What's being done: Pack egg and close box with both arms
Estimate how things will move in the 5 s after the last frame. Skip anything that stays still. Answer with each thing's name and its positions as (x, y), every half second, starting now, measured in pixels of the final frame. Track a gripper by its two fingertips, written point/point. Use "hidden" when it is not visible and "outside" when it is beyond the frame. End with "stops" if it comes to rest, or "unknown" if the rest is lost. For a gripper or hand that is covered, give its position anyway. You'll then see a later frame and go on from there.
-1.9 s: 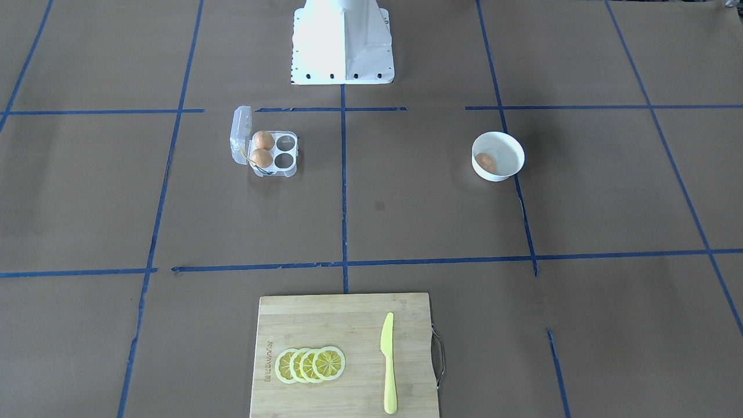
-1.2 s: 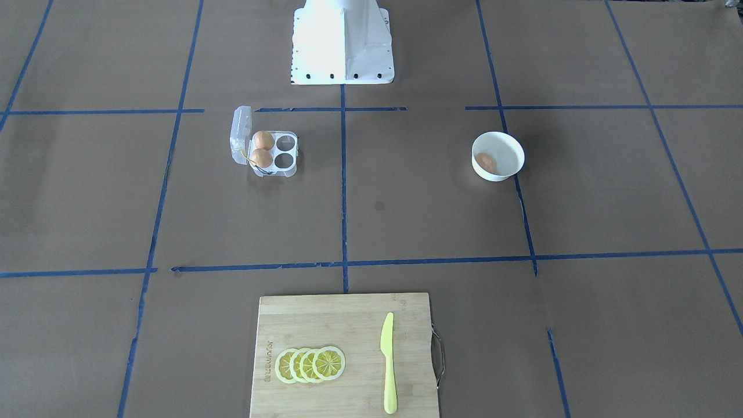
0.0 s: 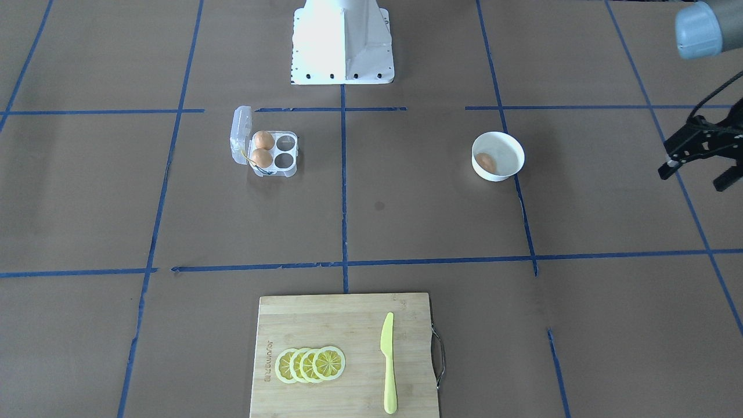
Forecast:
brown egg: (486, 163) (486, 163) (486, 163) (486, 163) (486, 163) (486, 163) (491, 162) (500, 158) stops
robot's left gripper: (715, 188)/(664, 177) (617, 155)/(573, 153) (545, 146)/(509, 153) (523, 152)/(492, 162) (516, 154)/(487, 162) (512, 153)/(484, 161) (511, 153)/(484, 161) (510, 154)/(483, 161) (512, 156)/(485, 164) stops

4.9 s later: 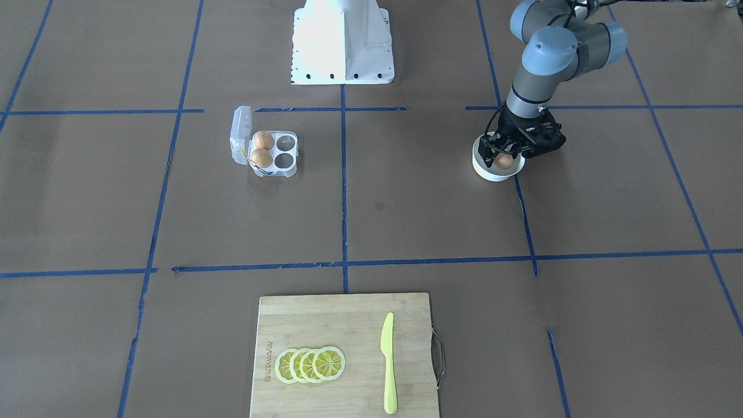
brown egg: (504, 160) (503, 157) (502, 153) (483, 152) (422, 154) (361, 156) (323, 155) (301, 153) (280, 150) (279, 153) (281, 157)
robot's left gripper: (512, 158)/(488, 166) (509, 159)/(488, 166) (505, 157)/(488, 162) (507, 145)/(491, 150) (470, 155)/(451, 158) (374, 161)/(355, 157) (313, 166)/(294, 158) (296, 162)/(278, 152) (284, 157)/(266, 147) (284, 158)/(264, 146) (291, 157)/(254, 135)

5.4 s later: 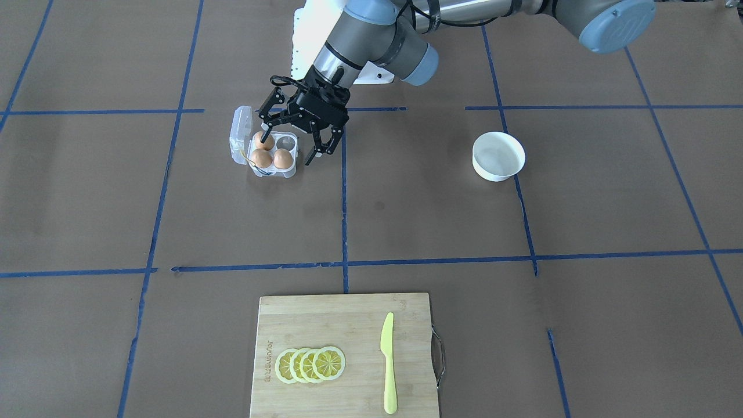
robot's left gripper: (304, 163)/(264, 142) (349, 167)/(304, 150) (433, 176)/(382, 162) (495, 180)/(437, 166) (511, 176)/(450, 162) (517, 171)/(455, 155) (535, 177)/(475, 164) (619, 191)/(561, 178) outside/(698, 170) outside outside
robot's right gripper: outside (2, 163)/outside (110, 156)/(77, 160) (161, 137)/(157, 138) (209, 132)/(209, 132) (281, 127)/(281, 127) (347, 108)/(345, 109) (388, 94)/(355, 105) (356, 120)/(311, 127) (221, 157)/(166, 164) (27, 161)/outside

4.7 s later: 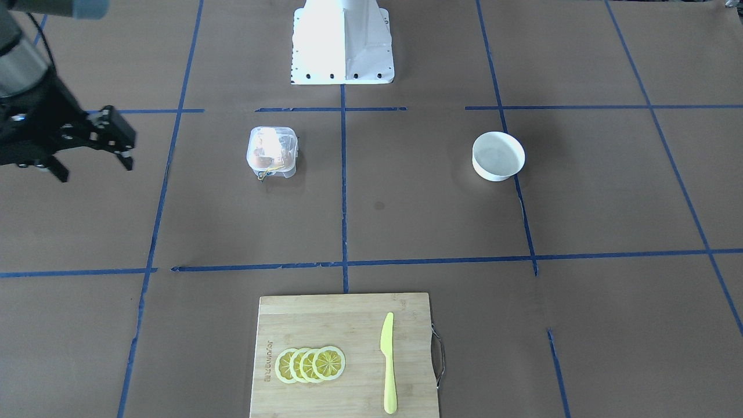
robot's right gripper: (132, 166)/(73, 176) outside outside outside outside outside outside outside stops

